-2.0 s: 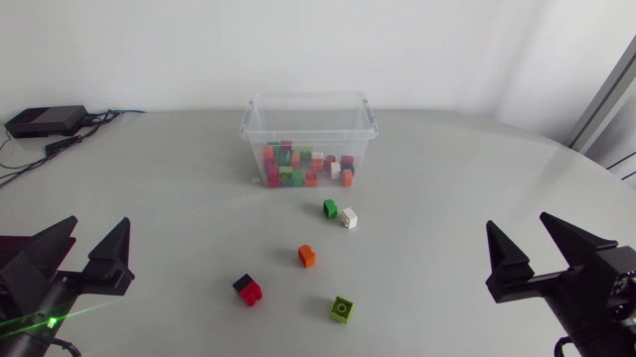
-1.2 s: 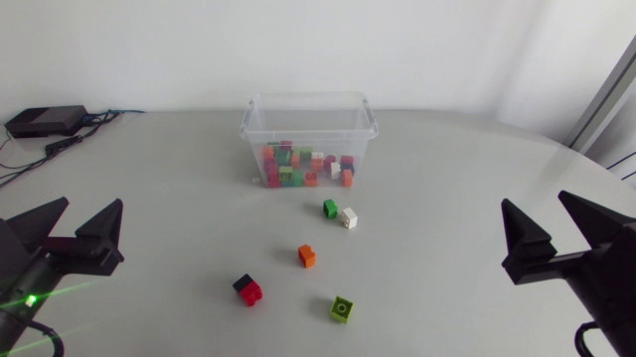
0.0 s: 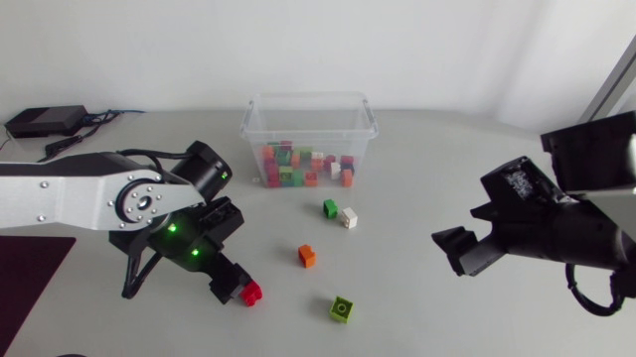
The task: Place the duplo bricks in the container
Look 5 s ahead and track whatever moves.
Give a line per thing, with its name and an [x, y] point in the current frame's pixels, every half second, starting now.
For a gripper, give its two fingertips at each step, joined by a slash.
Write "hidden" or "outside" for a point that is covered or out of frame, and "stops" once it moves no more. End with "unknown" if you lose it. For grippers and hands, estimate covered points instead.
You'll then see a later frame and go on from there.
red and black duplo brick: [247, 290] [247, 290] [252, 292] [247, 238] [251, 184] [270, 136] [285, 114] [291, 119] [305, 167] stops
lime green duplo brick: [341, 309] [341, 309] [341, 309] [341, 309] [341, 309] hidden [348, 221] [354, 169] [349, 129] [334, 111] [324, 166]
robot's left gripper: [212, 263]/[240, 294] [226, 276]/[250, 308] [245, 291]/[256, 308] [239, 263]/[251, 277] [243, 183]/[257, 192] [262, 136]/[278, 143] [281, 105]/[298, 110] [274, 98]/[302, 104] [271, 150]/[298, 176] [281, 208]/[299, 240] [292, 233]/[306, 269]
robot's right gripper: [428, 245]/[469, 219] [398, 288]/[425, 246] [378, 300]/[400, 258] [345, 326]/[359, 285] [336, 325]/[346, 298] [342, 300]/[348, 286] [343, 237]/[350, 226] [348, 169]/[357, 161] [342, 134]/[351, 129] [328, 117]/[337, 112] [323, 113]/[350, 99]

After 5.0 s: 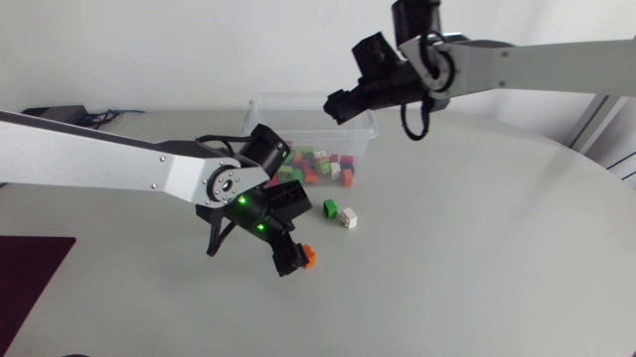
orange duplo brick: [307, 256] [307, 256] [307, 256] [307, 253] [299, 203] [297, 136] [298, 122] [297, 158] [297, 158] hidden hidden
white duplo brick: [349, 218] [349, 218] [349, 218] [349, 218] [349, 218] hidden [356, 208] [370, 174] [371, 135] [357, 120] [325, 172]
robot's left gripper: [292, 233]/[306, 269] [296, 229]/[311, 264] [300, 242]/[313, 273] [300, 259]/[304, 270] [291, 199]/[299, 209] [292, 133]/[303, 140] [296, 104]/[307, 109] [290, 100]/[312, 108] [289, 134]/[315, 158] [304, 184]/[322, 214] [315, 196]/[332, 225]
robot's right gripper: [323, 113]/[350, 99] [390, 131]/[422, 119] [380, 172]/[411, 156] [354, 218]/[378, 200] [344, 220]/[360, 208] [341, 228]/[359, 214] [347, 225]/[353, 221] [369, 181]/[377, 177] [362, 139]/[370, 135] [352, 111]/[360, 108] [315, 112]/[341, 103]

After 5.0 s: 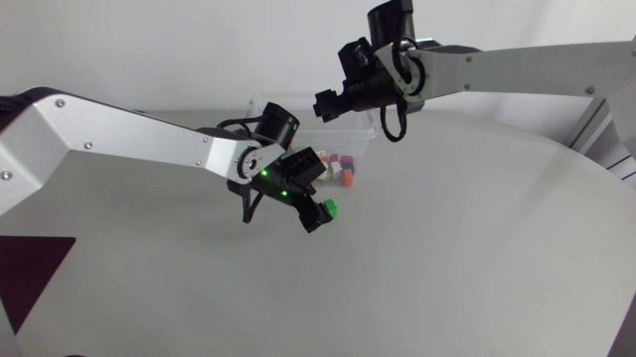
white duplo brick: [325, 172] [336, 178] stops
green duplo brick: [330, 208] [330, 208] [330, 208] hidden [329, 212] [326, 215] hidden [319, 172] stops
robot's left gripper: [315, 196]/[332, 225] [321, 197]/[338, 224] [322, 192]/[337, 215] [323, 202]/[335, 220] [330, 208]/[336, 218] [323, 180]/[330, 190] [299, 84]/[310, 90] [283, 85]/[309, 97] [220, 48]/[263, 65] [140, 66]/[194, 83] [95, 113]/[157, 132]
robot's right gripper: [315, 112]/[341, 103] [340, 138]/[373, 125] [372, 141]/[406, 128] [386, 146]/[420, 134] [398, 147]/[432, 135] [409, 165]/[444, 151] [431, 193]/[471, 175] [456, 199]/[503, 178] [492, 197]/[552, 177] [513, 208]/[580, 191] [509, 224]/[574, 209]

